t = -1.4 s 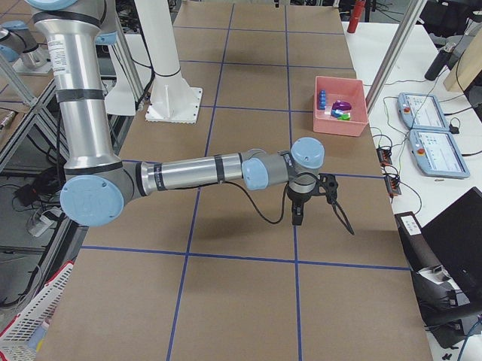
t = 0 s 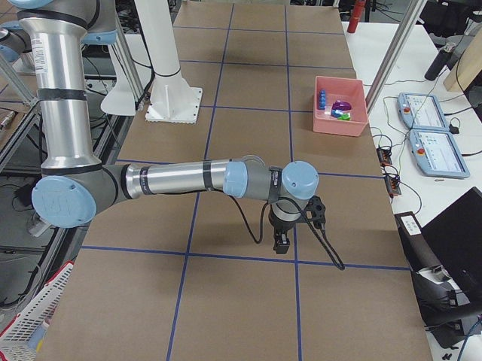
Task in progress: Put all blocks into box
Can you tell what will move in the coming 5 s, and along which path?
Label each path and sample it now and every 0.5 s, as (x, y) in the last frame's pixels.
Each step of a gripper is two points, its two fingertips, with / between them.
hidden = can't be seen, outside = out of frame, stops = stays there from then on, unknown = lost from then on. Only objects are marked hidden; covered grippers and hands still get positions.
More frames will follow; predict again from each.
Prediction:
robot's right gripper: (273, 221)/(277, 248) (267, 223)/(269, 251) (266, 223)/(268, 250) (268, 217)/(271, 244) (271, 210)/(275, 237) (262, 219)/(262, 245) stops

